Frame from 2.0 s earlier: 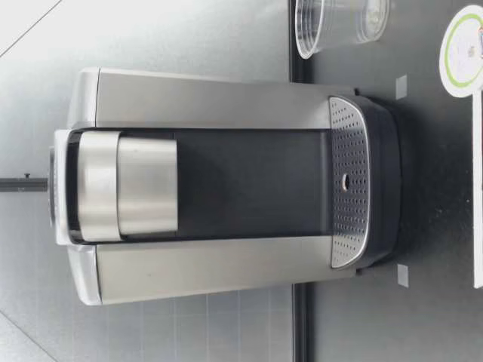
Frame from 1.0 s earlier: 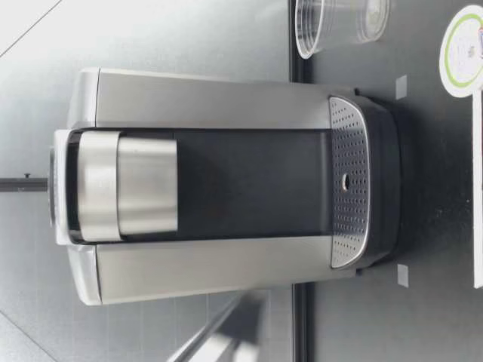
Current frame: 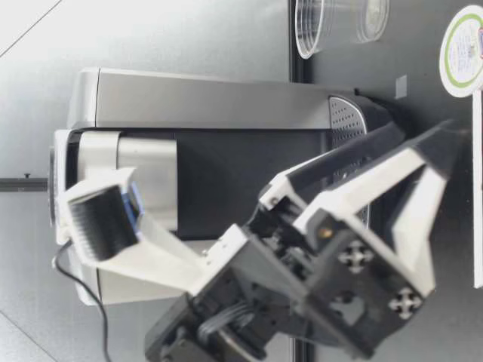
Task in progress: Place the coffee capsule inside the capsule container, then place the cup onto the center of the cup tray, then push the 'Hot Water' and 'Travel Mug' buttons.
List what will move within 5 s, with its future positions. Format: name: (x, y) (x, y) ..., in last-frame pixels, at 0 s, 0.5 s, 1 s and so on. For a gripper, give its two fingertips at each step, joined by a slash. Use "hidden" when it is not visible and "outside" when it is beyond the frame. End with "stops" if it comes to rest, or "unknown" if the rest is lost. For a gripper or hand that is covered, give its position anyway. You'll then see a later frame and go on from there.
white coffee capsule with green-ringed lid: (469, 51) (469, 51) (469, 51) (469, 51) (469, 51) (439, 98) (402, 155) (355, 211) (314, 240) (298, 233) (285, 226)
silver coffee machine lid with handle: (86, 186) (86, 186) (86, 186) (86, 186) (86, 186) (86, 186) (86, 186) (86, 186) (86, 186) (83, 186) (69, 186)
left gripper: (462, 124)/(400, 127) (473, 103)/(416, 109) (481, 77)/(433, 87) (481, 60)/(437, 70) (481, 43)/(441, 53) (446, 88)/(406, 94) (399, 150)/(361, 148) (344, 210)/(311, 200) (297, 244)/(272, 228) (279, 237)/(256, 223) (265, 230)/(244, 219)
right gripper: outside outside outside outside outside outside outside (126, 143)/(132, 138) (85, 178)/(91, 175) (70, 165)/(77, 162) (43, 161)/(48, 158)

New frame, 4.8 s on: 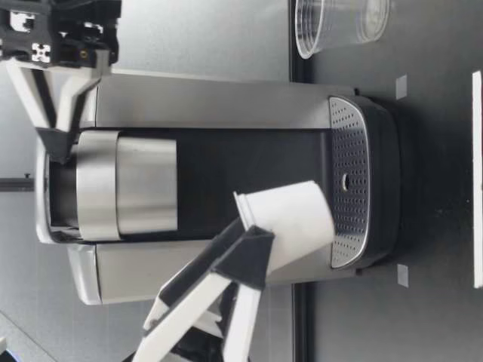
white coffee capsule with green-ringed lid: (285, 226) (284, 226) (275, 221) (198, 207) (97, 193) hidden hidden (50, 190) (70, 186) (84, 186) (84, 186)
silver coffee machine lid with handle: (79, 186) (54, 186) (35, 186) (27, 186) stops
left gripper: (266, 230)/(244, 219) (265, 229)/(243, 218) (256, 225)/(235, 215) (178, 217)/(154, 207) (75, 209)/(47, 201) outside outside (70, 199)/(25, 188) (90, 192)/(39, 173) (85, 186)/(33, 173) outside
right gripper: (59, 163)/(66, 159) (19, 159)/(21, 156) (1, 151)/(5, 148) (1, 138)/(6, 136) (0, 131)/(0, 129) outside outside outside outside outside outside

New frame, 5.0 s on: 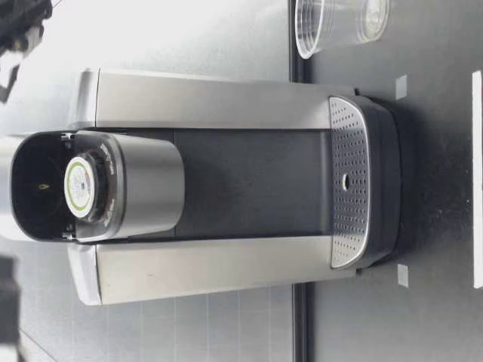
silver coffee machine lid with handle: (27, 186) (27, 186) (31, 186) (45, 186) (65, 186) (74, 186) (83, 186) stops
right gripper: outside (18, 147)/(28, 145) (9, 155)/(18, 152) (0, 157)/(0, 154) (5, 160)/(17, 157) outside outside outside outside outside outside

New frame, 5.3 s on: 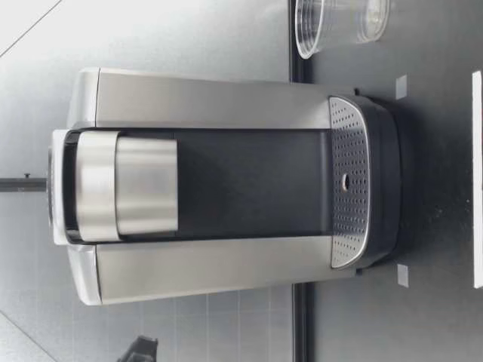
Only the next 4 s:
clear plastic cup: (340, 17) (327, 38) (312, 71) (301, 137) (302, 163) (303, 172) (306, 175) (309, 176) (311, 176)
right gripper: outside outside (281, 26)/(286, 21) (270, 93)/(276, 89) (273, 120)/(279, 114) (277, 130)/(282, 125) (275, 130)/(283, 123) (268, 124)/(281, 115) (263, 120)/(278, 108)

